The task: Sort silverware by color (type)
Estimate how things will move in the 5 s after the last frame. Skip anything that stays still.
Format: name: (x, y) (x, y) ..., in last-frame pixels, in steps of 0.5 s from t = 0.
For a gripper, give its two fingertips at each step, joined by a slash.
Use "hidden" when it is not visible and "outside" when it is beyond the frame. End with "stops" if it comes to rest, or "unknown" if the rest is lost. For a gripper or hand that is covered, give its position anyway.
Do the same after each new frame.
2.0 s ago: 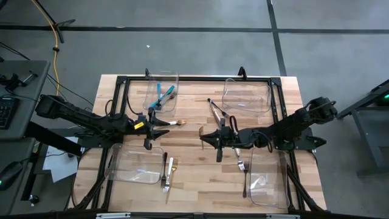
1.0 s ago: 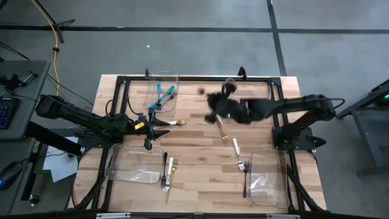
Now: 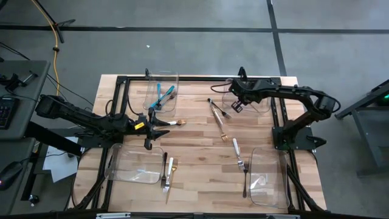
robot's right gripper: (243, 99)/(243, 99) (242, 100)/(242, 99) (240, 96)/(243, 94) (223, 105)/(225, 102) (208, 132)/(209, 129) (213, 131)/(216, 129) (216, 130)/(219, 128) (221, 130)/(224, 128) (218, 131)/(221, 129) stops

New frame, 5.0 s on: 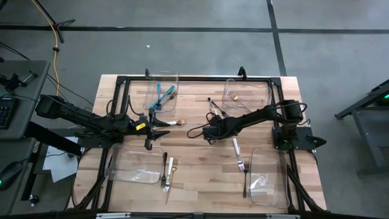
gold fork: (218, 125) (216, 127) (215, 127) (215, 127) (215, 127) (214, 129) (211, 131) (208, 131) (204, 130) (210, 115) (225, 100)
robot's left gripper: (171, 126)/(170, 131) (171, 126)/(170, 131) (171, 126)/(170, 131) (171, 126)/(170, 132) (171, 126)/(170, 132) (171, 126)/(170, 132) (171, 126)/(170, 132) (170, 124)/(170, 130) (172, 124)/(172, 131) (179, 126)/(179, 133) (179, 124)/(180, 131)
robot's right gripper: (218, 131)/(221, 130) (220, 131)/(220, 131) (220, 131)/(220, 131) (220, 132)/(220, 132) (220, 133)/(220, 133) (219, 133)/(219, 132) (222, 136)/(222, 136) (207, 129)/(207, 129) (206, 132)/(206, 132) (208, 125)/(208, 125) (238, 99)/(238, 99)

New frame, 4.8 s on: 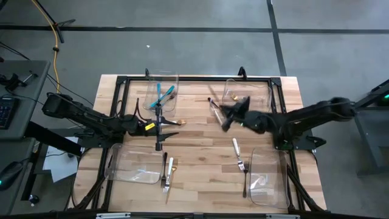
gold fork: (218, 100) (236, 99) (244, 101) stops
robot's left gripper: (179, 125)/(179, 132) (179, 124)/(180, 131) (179, 124)/(180, 131) (179, 124)/(180, 131) (179, 124)/(180, 132) (180, 122)/(181, 129) (183, 123)/(186, 129) (185, 120)/(185, 120) (182, 118)/(182, 118) (184, 124)/(184, 124) (190, 129)/(190, 129)
robot's right gripper: (220, 104)/(221, 104) (251, 101)/(251, 101) (251, 105)/(252, 104) (248, 106)/(249, 105) (242, 108)/(245, 103) (210, 127)/(212, 120) (204, 134)/(206, 127) stops

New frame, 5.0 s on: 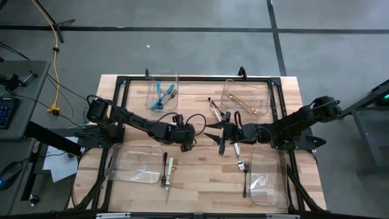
robot's left gripper: (190, 129)/(190, 129) (182, 118)/(182, 118) (182, 122)/(182, 122) (190, 137)/(190, 137) (190, 135)/(190, 135) (187, 131)/(187, 131) (177, 139)/(177, 139) (180, 139)/(180, 144) stops

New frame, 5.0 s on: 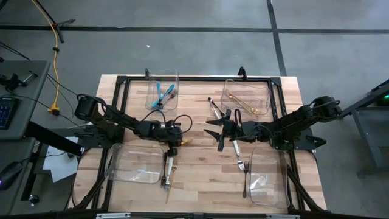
gold fork: (176, 143) (174, 142) (175, 131) (185, 134) (190, 135) (191, 135) (192, 133) (199, 129) (210, 123) (215, 122) (217, 119)
robot's left gripper: (180, 140)/(181, 142) (179, 138)/(179, 139) (181, 127)/(181, 127) (193, 133)/(193, 133) (197, 133)/(197, 134) (197, 133)/(197, 133) (197, 131)/(197, 131) (197, 132)/(197, 134) (182, 125)/(183, 131) (170, 120)/(171, 125) (170, 119)/(171, 125)
robot's right gripper: (204, 129)/(205, 122) (204, 129)/(205, 122) (204, 130)/(206, 123) (203, 136)/(204, 129) (202, 134)/(203, 128) (200, 133)/(201, 127) (201, 131)/(201, 129) (201, 131)/(201, 131) (211, 122)/(211, 122) (215, 122)/(215, 122) (216, 119)/(216, 119)

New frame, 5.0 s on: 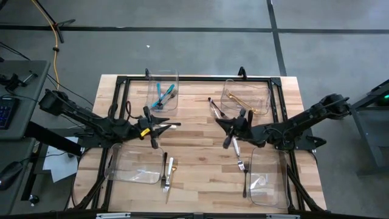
gold fork: (217, 119) (229, 106) (239, 97) (243, 101) stops
robot's right gripper: (216, 119)/(216, 119) (228, 86)/(228, 86) (240, 90)/(240, 90) (235, 97)/(235, 97) (235, 98)/(235, 97) (234, 98)/(235, 97) (235, 101)/(239, 96) (226, 99)/(231, 93) (216, 127)/(218, 120) (208, 138)/(209, 131) (208, 139)/(209, 132)

